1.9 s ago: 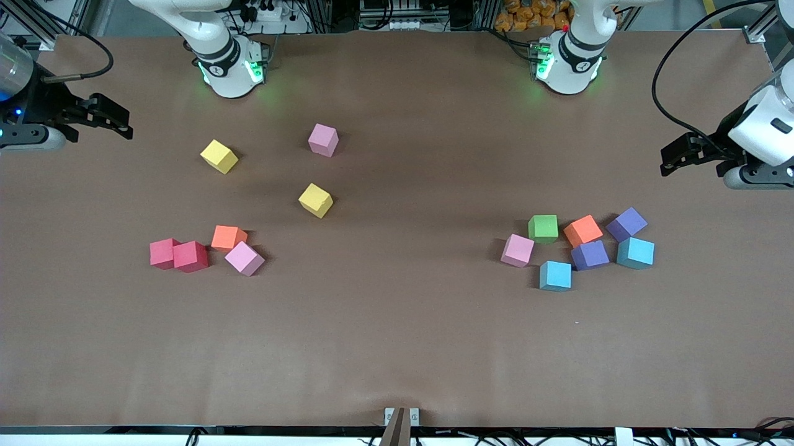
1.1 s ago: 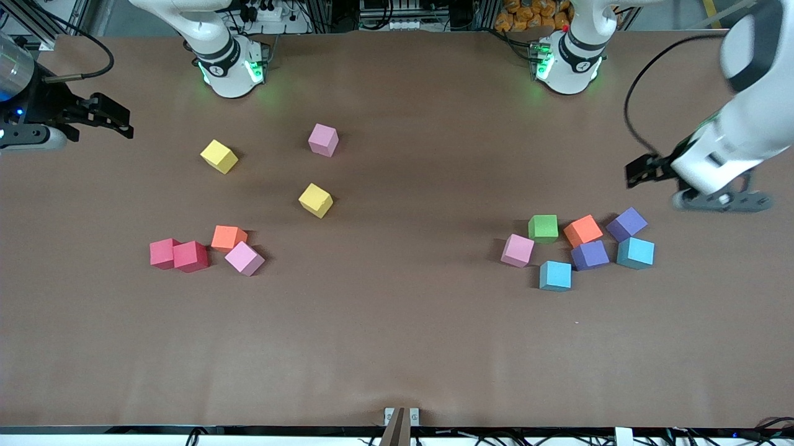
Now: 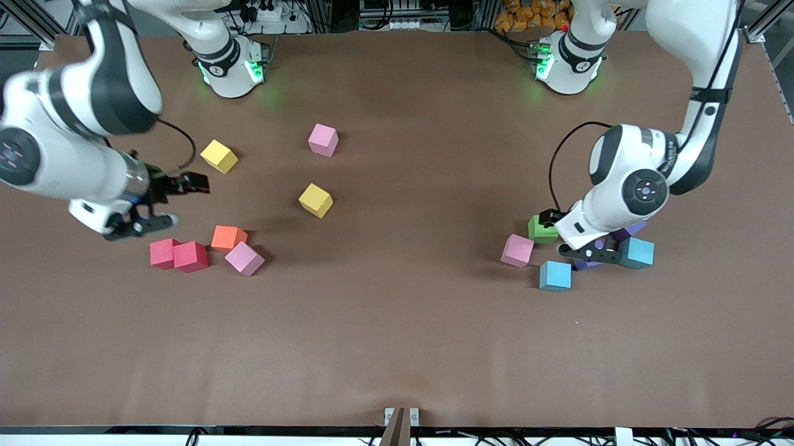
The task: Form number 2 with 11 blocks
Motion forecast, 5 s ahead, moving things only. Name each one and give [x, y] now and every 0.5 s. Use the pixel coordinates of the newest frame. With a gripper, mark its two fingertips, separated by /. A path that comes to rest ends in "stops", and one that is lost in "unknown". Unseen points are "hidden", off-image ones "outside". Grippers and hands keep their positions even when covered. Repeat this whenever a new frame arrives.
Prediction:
green cube: [543, 228] [543, 228] [543, 228] [543, 228] [543, 228] hidden hidden [416, 139] hidden hidden hidden
pink cube: [244, 259] [244, 259] [244, 259] [244, 259] [246, 259] [248, 258] [251, 257] [262, 253] [274, 248] [283, 242] [293, 237]
robot's left gripper: [547, 225]/[582, 231] [531, 226]/[565, 229] [531, 226]/[564, 229] [532, 229]/[560, 231] [531, 230]/[551, 230] [483, 204]/[504, 203] [439, 173]/[459, 170] [407, 142]/[426, 140] [393, 138]/[412, 137] stops
robot's right gripper: [169, 199]/[207, 190] [208, 241]/[240, 223] [224, 269]/[247, 243] [232, 269]/[254, 244] [234, 268]/[256, 243] [239, 264]/[253, 249] [240, 264]/[254, 248] [252, 258]/[267, 243] [262, 252]/[278, 238] [272, 246]/[287, 232] [280, 244]/[294, 229]

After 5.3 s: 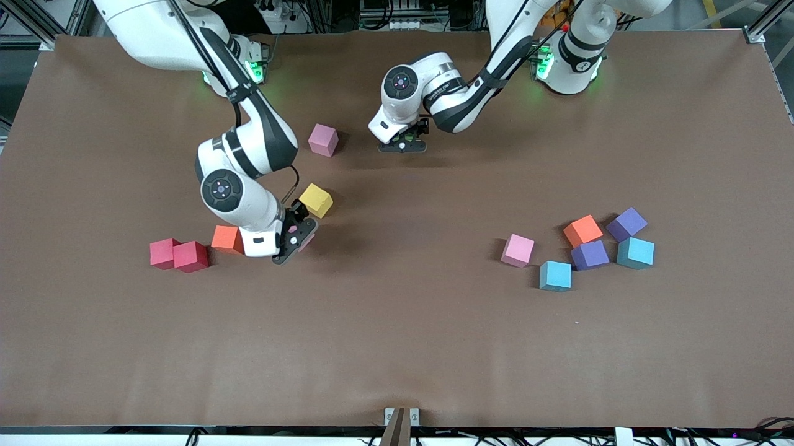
pink cube: [299, 233] [308, 229] hidden [366, 172] [367, 160] [377, 141] [377, 138] stops
pink cube: [517, 250] [517, 250] [517, 250] [517, 250] hidden [517, 250] [517, 250] hidden hidden [527, 244] [530, 233]
robot's left gripper: [388, 135]/[415, 134] [394, 143]/[425, 138] [463, 201]/[495, 188] [510, 243]/[547, 243] [506, 247]/[542, 254] [501, 247]/[534, 259] [503, 245]/[535, 257] [508, 247]/[534, 257] [509, 250]/[528, 255] [519, 239]/[539, 241] [526, 234]/[546, 232]
robot's right gripper: [288, 241]/[302, 225] [296, 237]/[309, 221] [328, 217]/[337, 199] [361, 181]/[366, 163] [364, 167]/[366, 150] [376, 147]/[377, 131] [373, 147]/[375, 131] [377, 140]/[379, 125] stops

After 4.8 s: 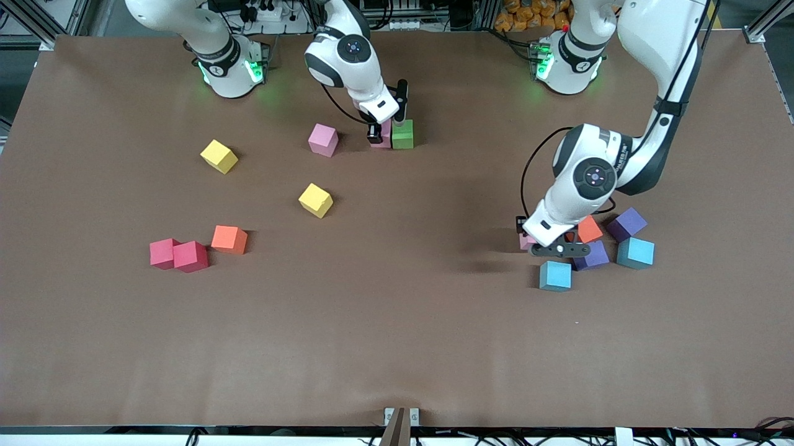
pink cube: [532, 238] [526, 226] [511, 204] [498, 194] [485, 184] [467, 170] [450, 157] [439, 150] [430, 145] [426, 142] [426, 140]
robot's left gripper: [525, 234]/[545, 234] [518, 227]/[536, 220] [505, 208]/[519, 196] [497, 204]/[506, 188] [487, 195]/[491, 177] [468, 179]/[470, 161] [450, 165]/[452, 148] [436, 156]/[437, 139] [430, 156]/[430, 138] [426, 151]/[426, 133] [425, 149]/[425, 132]
robot's right gripper: [379, 141]/[381, 126] [379, 141]/[381, 126] [378, 147]/[382, 121] [376, 148]/[381, 122] [359, 143]/[365, 115] [307, 180]/[326, 152] [242, 216]/[270, 192] [197, 238]/[228, 223] [191, 233]/[223, 231] [204, 233]/[233, 236] [216, 244]/[244, 248]

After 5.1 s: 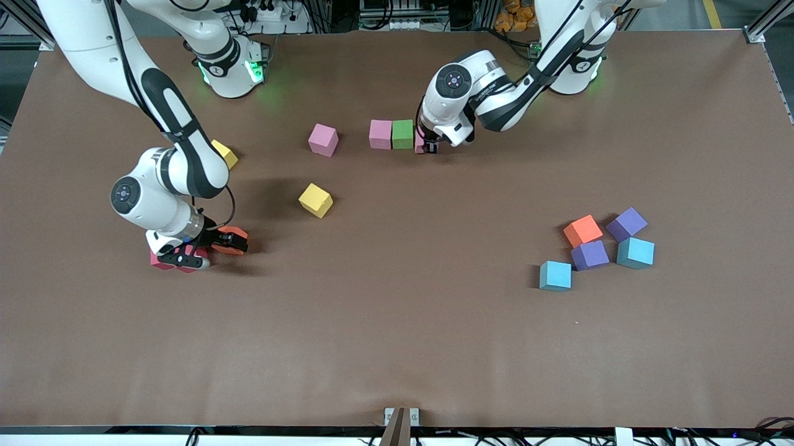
orange cube: [230, 240] [232, 241] [235, 241] [240, 244] [255, 236] [294, 223] [339, 196] [383, 174] [416, 171] [420, 170] [419, 162]
robot's left gripper: [425, 148]/[425, 131] [424, 145]/[425, 128] [423, 146]/[424, 128] [423, 151]/[426, 123] [414, 142]/[424, 117] [418, 147]/[432, 124] [447, 183]/[465, 160] [507, 226]/[533, 208] [556, 250]/[591, 241] [561, 269]/[596, 265] [547, 267]/[582, 268]
robot's right gripper: [217, 245]/[244, 248] [221, 241]/[248, 245] [229, 238]/[246, 240] [233, 242]/[251, 243] [249, 236]/[268, 234] [287, 222]/[307, 220] [332, 192]/[352, 192] [375, 170]/[395, 171] [409, 168]/[428, 169] [410, 170]/[429, 171] [410, 161]/[429, 161]

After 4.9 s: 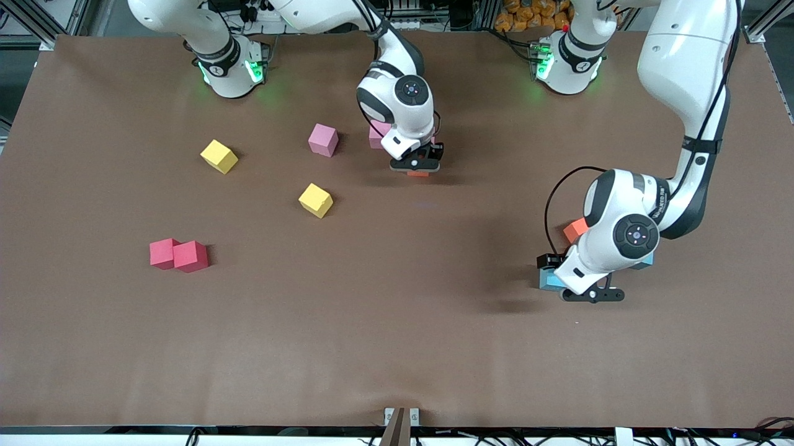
light blue cube: [556, 276] [556, 276] [556, 276] [556, 276] [554, 276] [538, 273] [522, 270] [511, 268] hidden hidden hidden
robot's left gripper: [546, 267]/[581, 267] [551, 268]/[586, 272] [545, 269]/[580, 273] [542, 269]/[577, 274] [541, 273]/[575, 277] [544, 273]/[571, 277] [537, 275]/[556, 276] [491, 257]/[510, 254] [465, 234]/[483, 230] [439, 209]/[457, 205] [421, 192]/[439, 189]
robot's right gripper: [410, 162]/[428, 163] [411, 159]/[430, 159] [411, 158]/[430, 159] [408, 156]/[437, 159] [403, 163]/[434, 164] [365, 186]/[398, 178] [327, 197]/[358, 181] [313, 204]/[339, 183] [304, 211]/[325, 188] stops

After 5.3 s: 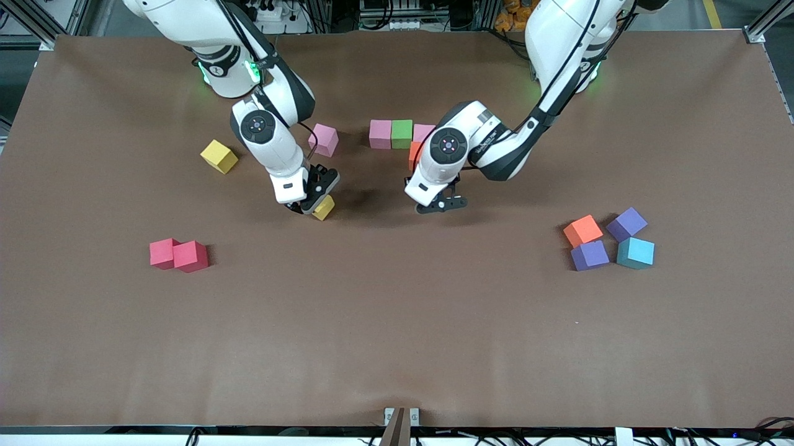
yellow cube: [318, 203] [311, 201] [305, 200] [303, 199] [303, 199] [303, 199] [306, 199] [310, 198] [321, 197] [349, 193] [371, 195]
robot's left gripper: [419, 189]/[436, 186] [413, 184]/[431, 182] [414, 183]/[432, 182] [412, 180]/[430, 180] [412, 177]/[429, 177] [412, 176]/[429, 176] [411, 176]/[429, 176] [406, 176]/[435, 175] [415, 194]/[447, 191] [444, 218]/[477, 210] [488, 239]/[519, 226]
robot's right gripper: [312, 210]/[323, 196] [302, 214]/[316, 202] [294, 202]/[311, 195] [292, 202]/[309, 194] [292, 201]/[309, 195] [294, 200]/[311, 195] [295, 201]/[313, 195] [299, 200]/[316, 194] [311, 197]/[328, 189] [344, 198]/[354, 184] [373, 198]/[375, 182]

